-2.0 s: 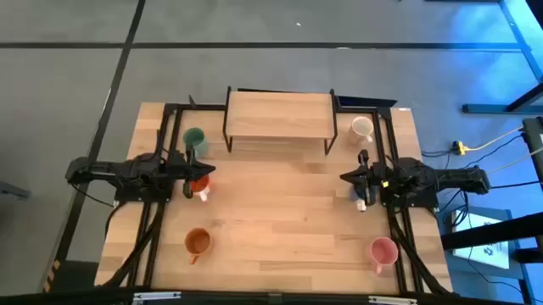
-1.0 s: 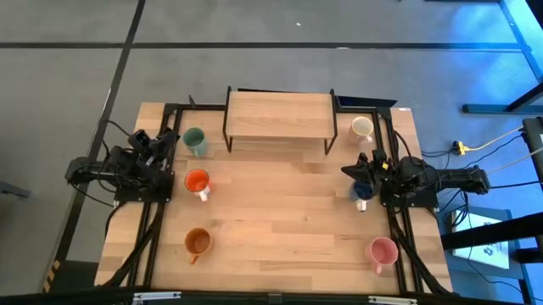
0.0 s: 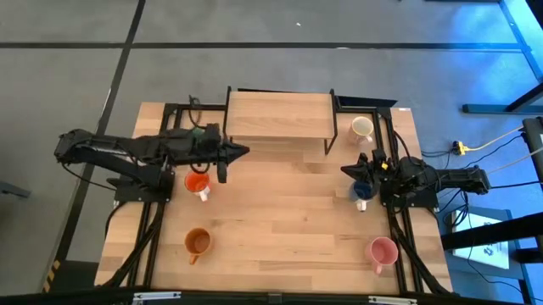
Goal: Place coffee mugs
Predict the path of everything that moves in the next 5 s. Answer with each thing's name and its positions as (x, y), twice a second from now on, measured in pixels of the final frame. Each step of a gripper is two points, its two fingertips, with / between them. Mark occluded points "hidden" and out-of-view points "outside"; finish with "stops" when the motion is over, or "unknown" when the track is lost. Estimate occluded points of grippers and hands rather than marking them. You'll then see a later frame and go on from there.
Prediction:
robot's left gripper: (248, 149)/(249, 150) (213, 157)/(218, 163) (183, 164)/(191, 168) (184, 173)/(191, 178) (194, 171)/(201, 175) (199, 198)/(207, 201) (198, 199)/(207, 201) (199, 197)/(209, 198) (199, 196)/(208, 197) (198, 196)/(203, 196) (198, 196)/(201, 197)

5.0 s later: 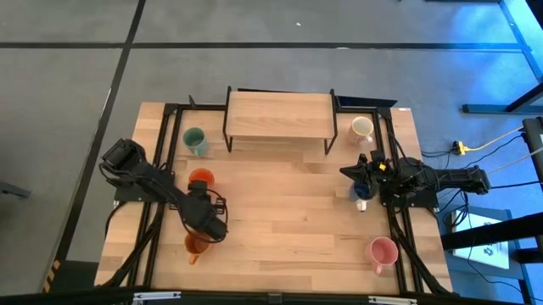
white mug with red-orange interior: (202, 181) (220, 173) (237, 130) (236, 90) (243, 86) stops
robot's left gripper: (198, 196)/(201, 197) (212, 186)/(215, 187) (228, 144)/(230, 145) (230, 107)/(233, 107) (234, 102)/(237, 103) (235, 103)/(237, 104) (236, 103)/(243, 105) (234, 102)/(242, 104) (245, 123)/(250, 128) (229, 145)/(234, 151) (196, 141)/(202, 146)
robot's right gripper: (340, 171)/(340, 171) (340, 171)/(340, 171) (340, 171)/(340, 171) (340, 171)/(340, 171) (340, 172)/(340, 172) (340, 172)/(340, 172) (340, 172)/(340, 172) (340, 172)/(340, 172) (341, 168)/(341, 168) (342, 158)/(342, 158) (317, 158)/(317, 158)

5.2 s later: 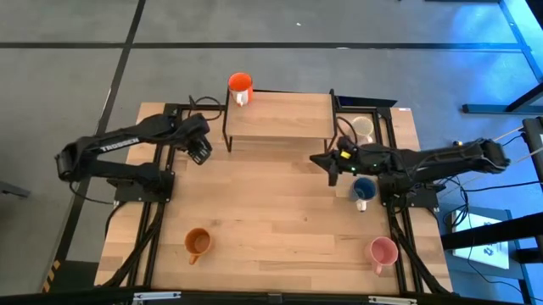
robot's left gripper: (194, 142)/(199, 148) (198, 143)/(203, 148) (200, 147)/(201, 148) (207, 169)/(207, 169) (247, 196)/(248, 197) (271, 209)/(271, 210) (275, 208)/(277, 213) (248, 216)/(247, 223) (216, 202)/(215, 209) (212, 202)/(211, 210) (211, 203)/(211, 210)
robot's right gripper: (309, 158)/(309, 158) (303, 158)/(303, 158) (303, 158)/(303, 158) (303, 180)/(303, 180) (319, 204)/(319, 204) (326, 219)/(326, 219) (323, 228)/(324, 225) (300, 239)/(304, 228) (269, 234)/(277, 228) (266, 221)/(275, 217) (271, 216)/(273, 215)

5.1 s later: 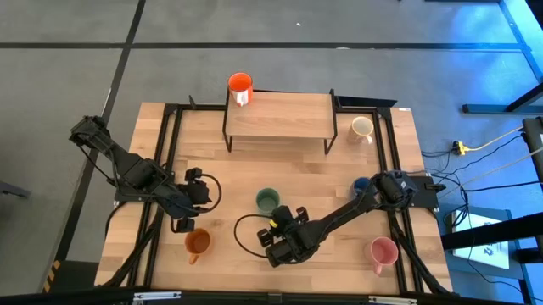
green mug: (268, 202) (269, 176) (266, 121) (270, 91) (267, 91) stops
robot's left gripper: (211, 203)/(210, 210) (200, 192)/(199, 199) (200, 186)/(200, 194) (201, 184)/(201, 191) (201, 184)/(201, 191) (201, 184)/(201, 191) (201, 184)/(201, 191) (201, 185)/(201, 192) (201, 184)/(201, 191) (207, 184)/(207, 192) (208, 186)/(208, 193)
robot's right gripper: (272, 216)/(273, 215) (272, 192)/(273, 191) (270, 131)/(271, 131) (271, 106)/(272, 106) (269, 102)/(270, 102) (264, 103)/(267, 103) (262, 101)/(271, 99) (266, 113)/(275, 107) (304, 151)/(313, 143) (329, 184)/(338, 178) (356, 212)/(367, 210)

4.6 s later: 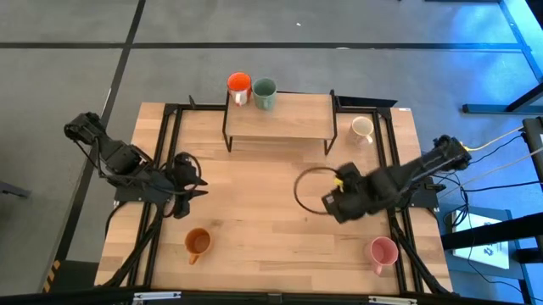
white mug with blue interior: hidden (362, 192) (362, 192) (343, 185) (324, 179) (302, 161) (287, 129) hidden hidden hidden (288, 95)
robot's right gripper: (336, 195)/(346, 190) (356, 214)/(367, 212) (356, 207)/(366, 206) (358, 204)/(360, 204) (337, 201)/(339, 201) (304, 176)/(306, 175) (293, 134)/(295, 133) (300, 108)/(302, 108) (292, 111)/(294, 110) (284, 108)/(288, 108) (289, 109)/(301, 107)

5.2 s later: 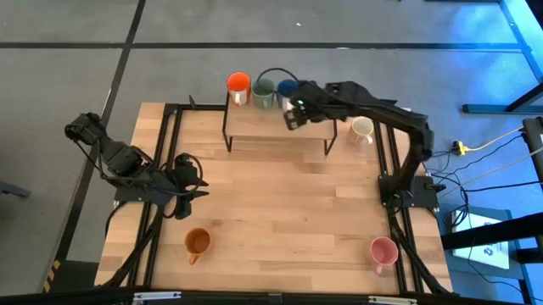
cream mug: (361, 130) (361, 130) (361, 130) (361, 130) (361, 130) (362, 130) (367, 125) (353, 130) (340, 135) (287, 136) (252, 125)
robot's left gripper: (209, 186)/(209, 193) (208, 188)/(208, 195) (212, 173)/(214, 180) (215, 163)/(218, 169) (215, 162)/(218, 168) (215, 161)/(218, 167) (215, 161)/(218, 167) (215, 161)/(218, 167) (214, 163)/(216, 169) (209, 158)/(210, 165) (209, 156)/(210, 164)
robot's right gripper: (298, 114)/(309, 110) (343, 128)/(355, 123) (366, 150)/(377, 146) (364, 145)/(374, 140) (365, 141)/(375, 138) (364, 142)/(368, 141) (373, 138)/(375, 138) (375, 143)/(378, 143) (352, 150)/(354, 149) (292, 152)/(294, 150) (253, 139)/(255, 138)

